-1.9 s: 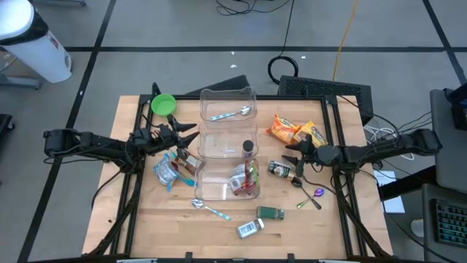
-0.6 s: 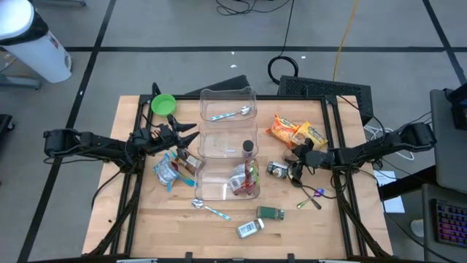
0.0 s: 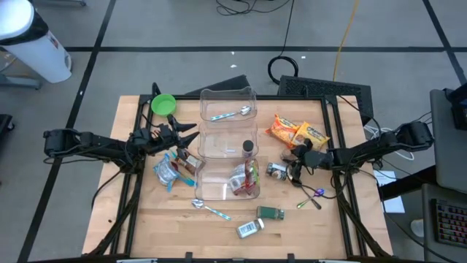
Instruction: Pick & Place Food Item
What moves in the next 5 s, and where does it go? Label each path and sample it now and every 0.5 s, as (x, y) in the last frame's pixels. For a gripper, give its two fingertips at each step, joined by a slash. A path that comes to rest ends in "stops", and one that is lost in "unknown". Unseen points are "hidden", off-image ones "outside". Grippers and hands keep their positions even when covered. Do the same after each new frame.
small clear spice jar: (288, 156) (283, 156) (278, 156) (274, 154) (271, 148) (267, 146) (265, 144) (264, 142) (264, 142) (264, 141) (261, 138)
robot's left gripper: (197, 125)/(200, 132) (199, 126)/(201, 134) (222, 120)/(223, 130) (245, 120)/(244, 134) (263, 128)/(260, 145) (271, 135)/(268, 152) (270, 133)/(268, 150) (270, 132)/(268, 148) (270, 131)/(268, 144) (271, 136)/(269, 146) (271, 136)/(269, 146)
robot's right gripper: (284, 159)/(287, 153) (272, 160)/(274, 153) (275, 159)/(275, 151) (273, 157)/(272, 148) (270, 152)/(269, 143) (267, 150)/(266, 141) (263, 149)/(263, 139) (262, 147)/(262, 137) stops

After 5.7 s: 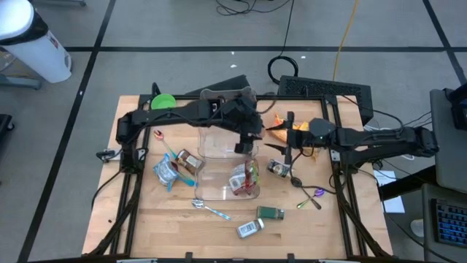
small clear spice jar: (258, 134) (231, 115) (213, 118) (214, 131) (224, 136) (233, 137) (235, 139) (236, 144) stops
robot's left gripper: (264, 126)/(262, 136) (235, 105)/(235, 115) (216, 113)/(216, 122) (217, 128)/(218, 136) (228, 131)/(228, 140) (236, 131)/(237, 139) (239, 134)/(240, 142) (239, 139)/(240, 147) stops

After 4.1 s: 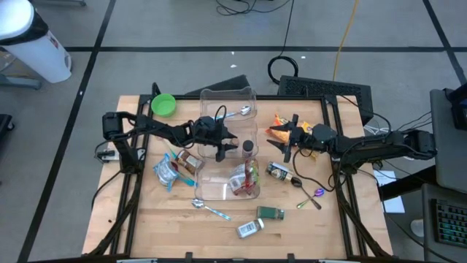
robot's left gripper: (238, 139)/(238, 146) (237, 139)/(238, 147) (237, 137)/(238, 148) (237, 132)/(238, 142) (230, 127)/(230, 133) (229, 131)/(229, 136) (232, 134)/(232, 139) (234, 139)/(234, 144) (234, 142)/(234, 147) (228, 119)/(230, 125) (206, 121)/(207, 126)

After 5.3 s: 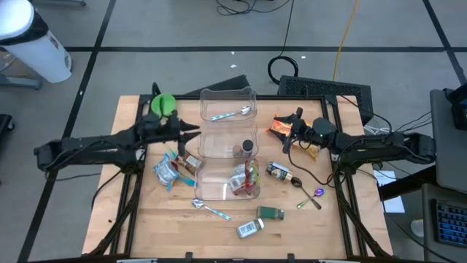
robot's left gripper: (200, 127)/(201, 132) (196, 123)/(197, 128) (175, 113)/(182, 120) (159, 111)/(168, 120) (153, 122)/(162, 129) (155, 129)/(162, 136) (154, 129)/(161, 137) (154, 133)/(161, 141) (156, 135)/(162, 144) (152, 135)/(158, 144) (156, 135)/(164, 142)
robot's right gripper: (269, 129)/(273, 119) (269, 129)/(273, 119) (269, 129)/(273, 119) (268, 137)/(270, 127) (268, 146)/(268, 136) stops

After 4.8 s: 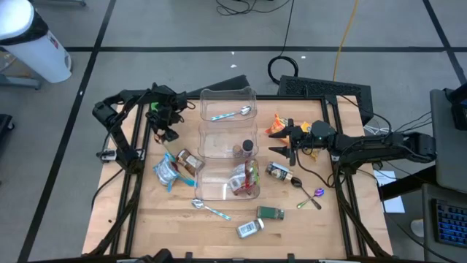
iridescent spoon with teal handle: (166, 148) (166, 148) (166, 148) (167, 150) (171, 155) (172, 157) (173, 159) stops
robot's left gripper: (155, 136)/(162, 144) (156, 134)/(164, 141) (152, 134)/(159, 143) (154, 137)/(160, 146) (159, 141)/(165, 149) (161, 145)/(161, 146) (155, 143)/(155, 143) (160, 135)/(160, 135) (151, 143)/(155, 147) (161, 141)/(168, 144) (158, 149)/(164, 153)

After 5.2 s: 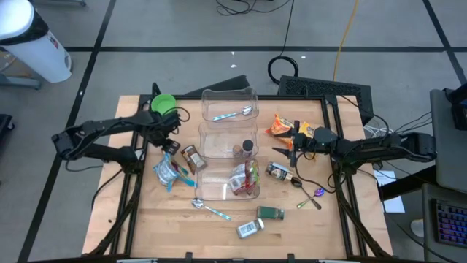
iridescent spoon with teal handle: (174, 161) (175, 160) hidden (156, 148) stops
robot's left gripper: (160, 146)/(166, 150) (160, 149)/(167, 152) (162, 155)/(165, 156) (169, 156)/(169, 156) (167, 152)/(168, 153) (161, 146)/(164, 152) (157, 147)/(162, 155) (157, 146)/(162, 155) (158, 150)/(159, 151) (159, 151)/(159, 152) (159, 147)/(164, 153)

